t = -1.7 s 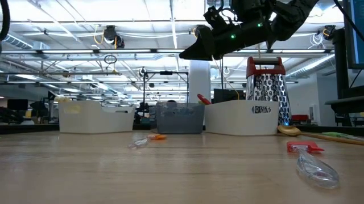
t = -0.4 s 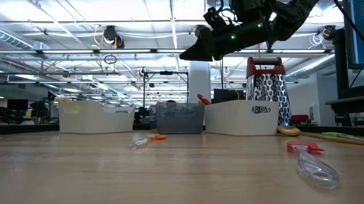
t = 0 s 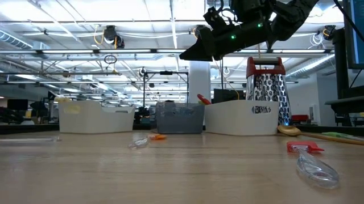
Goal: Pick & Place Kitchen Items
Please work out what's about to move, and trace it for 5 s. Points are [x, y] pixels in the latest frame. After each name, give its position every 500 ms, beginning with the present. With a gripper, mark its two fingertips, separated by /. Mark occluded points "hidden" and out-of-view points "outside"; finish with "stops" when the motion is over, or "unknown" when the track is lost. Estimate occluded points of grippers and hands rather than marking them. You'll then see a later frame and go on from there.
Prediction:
dark wooden spoon: hidden [9, 130] [46, 118] [110, 92] [149, 74] [166, 67] [179, 62] [178, 63] [186, 69] [193, 69] [197, 66]
robot's left gripper: outside outside [6, 126]/[5, 126] [108, 97]/[108, 98] [158, 72]/[157, 73] [175, 64]/[174, 65] [180, 59]/[179, 60] [177, 60]/[176, 61] [177, 58]/[175, 60] [176, 58]/[174, 60] [179, 54]/[178, 56]
robot's right gripper: [183, 57]/[186, 57] [183, 57]/[186, 57] [184, 61]/[187, 61] [190, 76]/[192, 79] [194, 79]/[198, 84] [188, 62]/[191, 70] [183, 53]/[185, 62] [176, 55]/[178, 63] [178, 59]/[178, 60] [177, 60]/[178, 63] [177, 60]/[179, 66]

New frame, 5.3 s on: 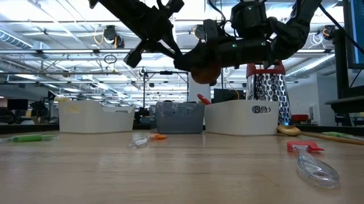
dark wooden spoon: [198, 69] [198, 74] [216, 72] [222, 81] [221, 96] [219, 108] [219, 109] [219, 109] [219, 109] [218, 110] [215, 110]
light wooden spoon: [320, 136] [320, 136] [320, 136] [320, 136] [320, 136] [320, 136] [320, 136] [320, 136] [320, 136] [309, 135] [303, 135]
robot's left gripper: [179, 55]/[178, 57] [180, 52]/[178, 58] [170, 58]/[168, 63] [160, 83]/[159, 86] [154, 63]/[154, 63] [153, 66]/[153, 67] [148, 70]/[149, 71] [149, 70]/[150, 70] [147, 70]/[148, 71] [154, 64]/[155, 64] [158, 60]/[159, 60]
robot's right gripper: [178, 64]/[178, 66] [179, 68]/[180, 69] [193, 65]/[193, 65] [219, 83]/[220, 83] [220, 104]/[221, 104] [220, 102]/[222, 102] [222, 71]/[224, 73] [246, 64]/[245, 69] [302, 112]/[307, 113] [298, 128]/[303, 130] [308, 138]/[310, 137]

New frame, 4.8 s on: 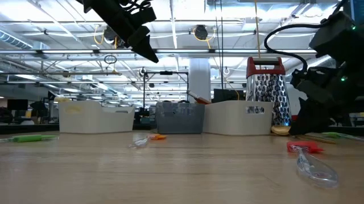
dark wooden spoon: [216, 110] [215, 110] [213, 110] [211, 111] stops
light wooden spoon: [300, 135] [309, 135] [313, 135] [309, 127] [287, 100] [249, 75] [225, 83] [221, 99] hidden hidden hidden
white plastic bin: [238, 118] [237, 118] [234, 118] [230, 118] [226, 118] [225, 118] stops
gray plastic bin: [180, 118] [180, 118] [179, 118] [175, 118] [171, 118] stops
robot's right gripper: [300, 133]/[302, 133] [320, 140]/[321, 138] [317, 139]/[319, 137] [303, 126]/[303, 126] [276, 95]/[276, 95] [238, 59]/[238, 59] [219, 73]/[219, 73] [223, 94]/[222, 94] [226, 102]/[226, 102] [222, 107]/[218, 103] [203, 80]/[201, 74]

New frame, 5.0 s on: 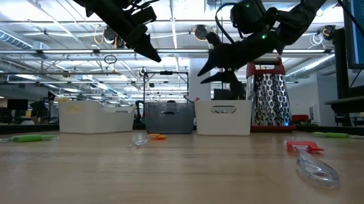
robot's left gripper: [160, 61]/[160, 61] [157, 63]/[158, 63] [155, 66]/[155, 66] [130, 80]/[129, 80] [106, 84]/[106, 82] [86, 89]/[87, 87] [39, 115]/[41, 115] [44, 122]/[45, 120] [51, 123]/[51, 121] [50, 124]/[48, 121] [33, 133]/[36, 133]
robot's right gripper: [203, 80]/[201, 75] [202, 72]/[202, 67] [208, 81]/[207, 73] [206, 81]/[205, 77] [204, 78]/[203, 75] [204, 79]/[203, 76] [203, 81]/[203, 77] stops

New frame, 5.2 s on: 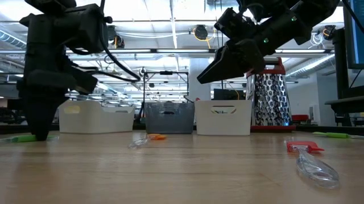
clear plastic spoon with green grip: [23, 138] [19, 132] [34, 124] [66, 117] [114, 95] [139, 80] [160, 81] [169, 105] [162, 117] hidden hidden
robot's left gripper: [35, 138]/[38, 140] [40, 140]/[41, 141] [77, 120]/[77, 120] [115, 100]/[115, 100] [147, 77]/[147, 77] [163, 54]/[163, 54] [176, 45]/[176, 45] [180, 84]/[180, 84] [173, 104]/[174, 104] [171, 106]/[172, 106] [169, 107]/[173, 106]
robot's right gripper: [202, 80]/[201, 78] [200, 76]/[199, 75] [198, 74]/[198, 73] [198, 71]/[197, 73] [198, 60]/[196, 65] [197, 57]/[196, 63] [193, 57]/[195, 62] stops

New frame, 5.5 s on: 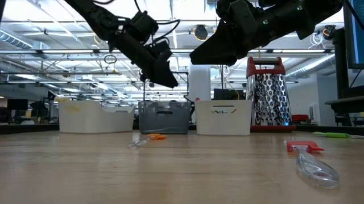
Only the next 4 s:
clear plastic utensil with orange grip: [147, 141] [147, 141] [147, 141] [147, 141] [147, 141] [147, 141] [136, 131] [130, 129] [132, 122]
robot's left gripper: [174, 87]/[178, 85] [175, 83]/[178, 79] [162, 88]/[167, 83] [152, 93]/[158, 89] [145, 115]/[150, 112] [151, 137]/[162, 133] [157, 137]/[163, 136] [167, 136]/[167, 136] [169, 118]/[169, 118]
robot's right gripper: [193, 57]/[195, 62] [194, 58]/[195, 63] [194, 59]/[195, 63] [195, 61]/[195, 62] [196, 63]/[195, 62] [201, 71]/[199, 69] [202, 69]/[201, 67] [201, 68]/[200, 67] [199, 65]/[198, 64]

